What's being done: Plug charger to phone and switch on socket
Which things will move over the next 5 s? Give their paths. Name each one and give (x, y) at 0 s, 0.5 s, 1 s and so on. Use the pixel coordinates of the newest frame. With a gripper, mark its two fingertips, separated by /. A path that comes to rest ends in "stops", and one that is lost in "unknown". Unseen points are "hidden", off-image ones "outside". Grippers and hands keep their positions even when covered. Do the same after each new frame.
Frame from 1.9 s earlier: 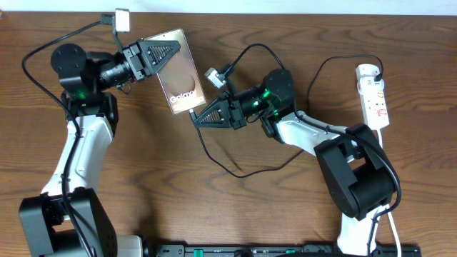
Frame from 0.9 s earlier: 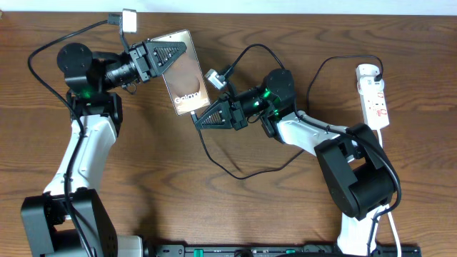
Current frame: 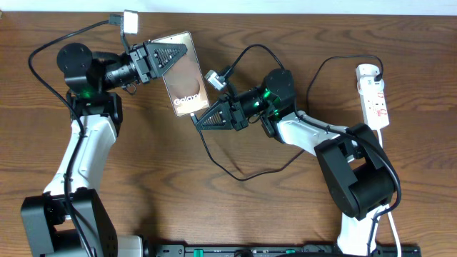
Galaxy smartphone: (181, 74) (179, 74) (178, 73) (181, 72) (181, 72) (177, 74) (161, 74) (149, 74) stops
black charger cable: (296, 157) (296, 157) (296, 156) (295, 153) (296, 153) (295, 152) (288, 149) (282, 148) stops
robot's left gripper: (185, 49)/(185, 49) (181, 47)/(181, 47) (180, 48)/(180, 48) (184, 46)/(184, 46) (185, 48)/(185, 48) (183, 49)/(184, 49) (158, 47)/(158, 47) (147, 46)/(147, 46) stops
robot's right gripper: (198, 126)/(198, 126) (197, 124)/(197, 124) (197, 124)/(197, 124) (197, 121)/(197, 121) (203, 113)/(203, 113) (206, 114)/(203, 108) (218, 103)/(214, 95) (243, 80)/(240, 80) (241, 68)/(241, 77) (241, 82)/(251, 95) (258, 94)/(282, 105)

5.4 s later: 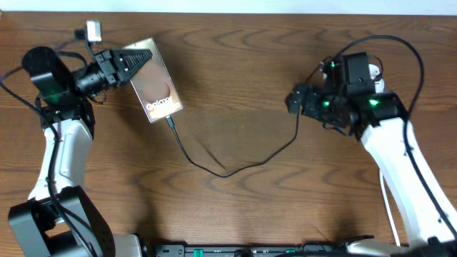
Galaxy smartphone: (153, 81) (153, 111) (145, 134) (149, 151) (153, 157) (156, 164) (160, 168) (165, 169) stops
black charger cable: (281, 149) (283, 161) (282, 166) (283, 173) (286, 176) (288, 179) (292, 182) (297, 181) (303, 179) stops
robot's left gripper: (150, 55)/(150, 55) (146, 90)/(147, 89) (136, 116)/(137, 115) (140, 133)/(141, 132) (145, 145)/(146, 145) (146, 149)/(147, 148) (146, 153)/(149, 150) (145, 161)/(153, 153) (142, 166)/(156, 153) (135, 158)/(152, 143) (121, 140)/(146, 126)
robot's right gripper: (289, 100)/(322, 110) (302, 109)/(337, 119) (301, 114)/(337, 123) (301, 115)/(337, 125) (301, 115)/(337, 125) (301, 115)/(337, 125) (301, 115)/(337, 124) (302, 114)/(338, 124) (302, 114)/(338, 123) (303, 114)/(340, 122) (309, 115)/(346, 124)

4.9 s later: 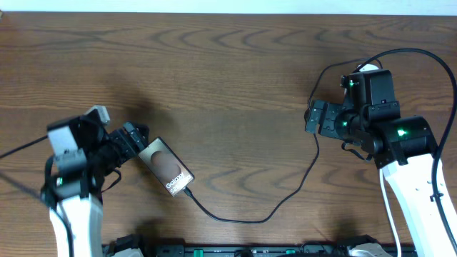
robot's left gripper: (125, 142)/(147, 128) (115, 138)/(147, 129) (90, 121)/(125, 105) (100, 103)/(133, 86) (102, 107)/(134, 90) (102, 110)/(135, 92) (103, 110)/(135, 92) (103, 112)/(136, 94) (103, 112)/(136, 94) (103, 116)/(136, 98) (103, 117)/(136, 99)
robot's right gripper: (307, 114)/(345, 123) (331, 108)/(368, 120) (389, 85)/(419, 98) (383, 78)/(411, 84) (363, 88)/(385, 94) (357, 89)/(381, 93) (360, 86)/(386, 89) (357, 88)/(382, 92) (356, 85)/(380, 90) stops

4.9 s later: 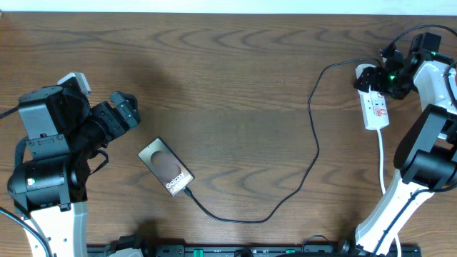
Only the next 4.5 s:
robot's left gripper: (103, 117)/(136, 99) (103, 117)/(136, 99) (104, 119)/(137, 101) (104, 121)/(137, 103) (105, 122)/(137, 103) (105, 122)/(137, 103) (105, 122)/(137, 103) (105, 122)/(137, 103) (105, 122)/(137, 103) (106, 127)/(140, 109)
robot's right gripper: (355, 84)/(377, 90) (355, 85)/(376, 91) (355, 86)/(376, 92) (356, 86)/(377, 92) (349, 89)/(369, 97) (347, 89)/(366, 98) (356, 73)/(386, 84) (383, 64)/(422, 78) stops

